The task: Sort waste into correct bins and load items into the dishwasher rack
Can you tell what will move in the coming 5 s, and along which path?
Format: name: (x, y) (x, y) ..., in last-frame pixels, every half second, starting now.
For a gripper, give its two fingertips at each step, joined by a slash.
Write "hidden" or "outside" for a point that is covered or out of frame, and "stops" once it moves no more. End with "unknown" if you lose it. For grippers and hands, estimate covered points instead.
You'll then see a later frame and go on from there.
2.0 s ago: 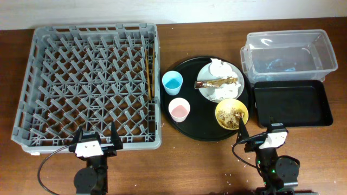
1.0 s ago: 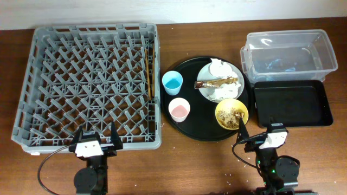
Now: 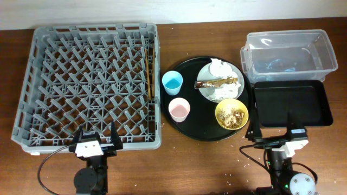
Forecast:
crumpled white napkin: (225, 91) (225, 91) (225, 91) (224, 92) (222, 92) (230, 74) (262, 63) (268, 61) stops
crumpled white napkin: (221, 68) (221, 68) (221, 68) (221, 68) (221, 68) (220, 68) (220, 68) (220, 69) (222, 72) (231, 71) (267, 60)
gold wrapper: (216, 83) (216, 83) (216, 83) (216, 84) (216, 85) (213, 84) (213, 84) (213, 84) (213, 85) (212, 88) (217, 94)
robot's right gripper: (253, 110)/(286, 107) (252, 77)/(287, 72) (222, 76)/(246, 73) (216, 79)/(238, 79) (217, 88)/(235, 88) (230, 61)/(230, 61) (269, 27)/(293, 37) (217, 51)/(234, 52) (211, 67)/(227, 67) (222, 74)/(222, 74) (259, 34)/(285, 41)

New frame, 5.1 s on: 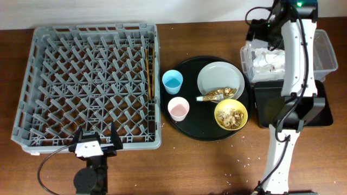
gold wrapper: (218, 95) (219, 98) (219, 98) (222, 96) (276, 69) (287, 64) stops
yellow bowl: (230, 114) (230, 114) (230, 114) (230, 114) (230, 114) (230, 115) (229, 111) (232, 101) (255, 94) (278, 86) (270, 91)
food scraps: (230, 118) (230, 118) (230, 118) (230, 118) (230, 118) (229, 118) (229, 114) (232, 104) (252, 105) (273, 105) (277, 106)
robot's right gripper: (248, 40)/(274, 47) (209, 92)/(227, 93) (221, 88)/(238, 90) (225, 80)/(225, 80) (301, 20)/(313, 41) (206, 94)/(225, 95) (209, 119)/(219, 118) (216, 98)/(217, 98) (268, 74)/(268, 74) (287, 79)/(287, 79) (258, 81)/(258, 81)

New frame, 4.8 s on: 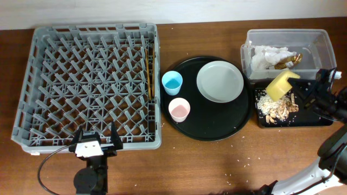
yellow bowl: (282, 85) (251, 101) (225, 114) (217, 118) stops
pink cup: (179, 109) (179, 109) (179, 109) (179, 109) (179, 109) (181, 106) (190, 88) (187, 86) (164, 85) (145, 86) (140, 96)
robot's left gripper: (82, 127)/(112, 122) (82, 127)/(112, 122) (82, 127)/(112, 122) (82, 127)/(112, 122) (82, 127)/(112, 122) (87, 125)/(117, 123) (113, 90)/(140, 93) (157, 93)/(171, 87) (152, 89)/(150, 77) (151, 87)/(150, 80) (124, 85)/(137, 79)
robot's right gripper: (289, 79)/(289, 79) (212, 96)/(212, 96) (209, 117)/(209, 117) (192, 103)/(214, 101) (184, 109)/(189, 109) (192, 105)/(193, 105) (204, 87)/(204, 87) (204, 84)/(204, 84) (167, 81)/(167, 81) (151, 83)/(155, 82) (188, 77)/(200, 80)

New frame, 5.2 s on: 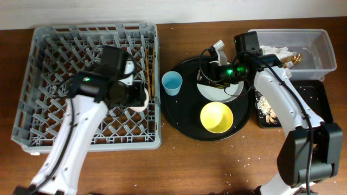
pink cup: (139, 100) (141, 113) (142, 116) stops
blue cup: (172, 83) (172, 83) (172, 83) (183, 80) (196, 78) (196, 74) (185, 66) (175, 62) (167, 60) (150, 63) (139, 81)
robot's left gripper: (125, 97)/(142, 96) (128, 108)/(154, 109) (114, 82)/(141, 80) (117, 78)/(144, 73) (135, 70)/(153, 63) (172, 71)/(178, 62) (180, 75)/(186, 67) (181, 73)/(185, 68) (179, 68)/(184, 63) (138, 65)/(152, 62) (130, 79)/(147, 80)
robot's right gripper: (189, 78)/(201, 82) (181, 75)/(198, 79) (178, 81)/(185, 84) (179, 91)/(180, 91) (201, 73)/(201, 73) (198, 69)/(198, 69) (181, 64)/(181, 64) (180, 61)/(180, 61) (176, 64)/(176, 64) (199, 57)/(208, 58) (222, 74)/(247, 75)

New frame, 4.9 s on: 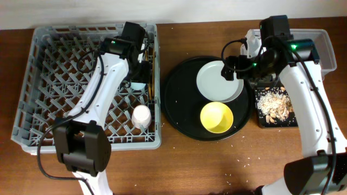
yellow bowl: (217, 118) (217, 118) (217, 117) (198, 96) (144, 38) (138, 38) (142, 49) stops
gray plate: (220, 81) (220, 81) (220, 81) (220, 81) (220, 81) (220, 81) (220, 81) (220, 81) (163, 64) (108, 48) (115, 51)
robot's left gripper: (128, 77)/(145, 78) (128, 80)/(154, 82) (184, 94)/(206, 100) (200, 112)/(200, 112) (101, 16)/(101, 16) (129, 42)/(130, 42) (155, 41)/(179, 44) (193, 78)/(208, 80) (168, 42)/(168, 42) (93, 36)/(93, 36) (95, 26)/(128, 30)
robot's right gripper: (222, 74)/(247, 75) (222, 75)/(248, 77) (246, 69)/(271, 78) stops

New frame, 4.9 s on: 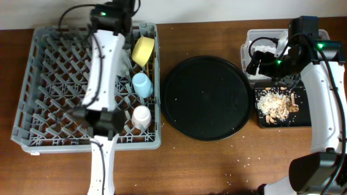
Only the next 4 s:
robot's left gripper: (104, 39)/(120, 43) (92, 24)/(128, 27) (92, 24)/(128, 27) (92, 24)/(128, 27) (89, 11)/(127, 15) (61, 36)/(101, 38) (76, 121)/(107, 118) (80, 127)/(110, 123) (80, 127)/(110, 123)
robot's right gripper: (247, 69)/(273, 79) (246, 66)/(273, 73) (248, 100)/(276, 101) (239, 118)/(265, 117) stops

